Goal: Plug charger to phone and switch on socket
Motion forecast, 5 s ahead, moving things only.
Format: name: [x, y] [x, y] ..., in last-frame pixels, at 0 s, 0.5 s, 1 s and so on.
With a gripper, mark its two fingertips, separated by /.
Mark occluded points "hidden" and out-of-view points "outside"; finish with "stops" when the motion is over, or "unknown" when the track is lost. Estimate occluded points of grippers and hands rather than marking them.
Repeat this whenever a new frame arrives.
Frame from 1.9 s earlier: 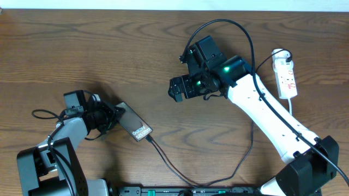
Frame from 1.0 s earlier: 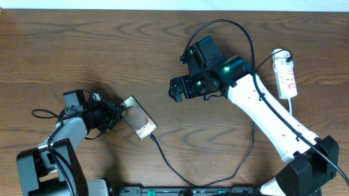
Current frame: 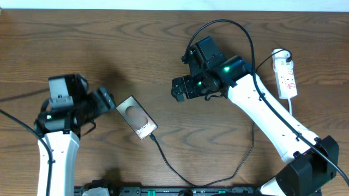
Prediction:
robot's left gripper: [92, 108]/[112, 96] [98, 94]/[127, 90] [101, 92]/[130, 89] stops
robot's right gripper: [173, 93]/[198, 87] [173, 93]/[198, 87] [176, 92]/[202, 86] [233, 81]/[261, 84] [278, 67]/[299, 78] [296, 68]/[317, 78] [298, 53]/[317, 62] [281, 59]/[297, 65] [280, 60]/[297, 66] [275, 62]/[293, 68] [273, 64]/[291, 71]

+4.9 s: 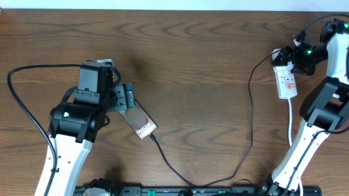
robot's right gripper: [273, 64]/[291, 71] [272, 65]/[291, 71] [271, 65]/[289, 72] [282, 61]/[301, 71] [299, 49]/[326, 60] [279, 62]/[308, 68] [268, 91]/[296, 97] [265, 100]/[292, 107] stops

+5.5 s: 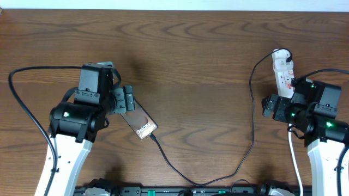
robot's left gripper: [101, 96]/[130, 93] [95, 89]/[126, 87] [88, 87]/[117, 85] [79, 97]/[109, 98] [85, 104]/[113, 105] [90, 112]/[116, 110] stops
robot's right gripper: [264, 101]/[291, 107] [264, 100]/[291, 107] [264, 101]/[291, 107] [264, 101]/[290, 107] [264, 101]/[290, 107] [263, 101]/[290, 107] [264, 101]/[290, 107] [264, 101]/[290, 107] [263, 101]/[290, 107] [264, 99]/[292, 105] [246, 97]/[274, 92]

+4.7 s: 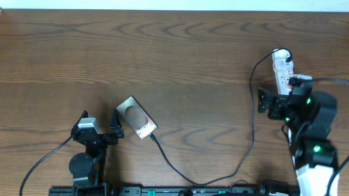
robot's right gripper: [261, 90]/[289, 92] [238, 108]/[266, 101] [237, 117]/[265, 109] [238, 116]/[266, 108] [238, 116]/[266, 108] [238, 116]/[266, 108] [241, 115]/[269, 108] stops

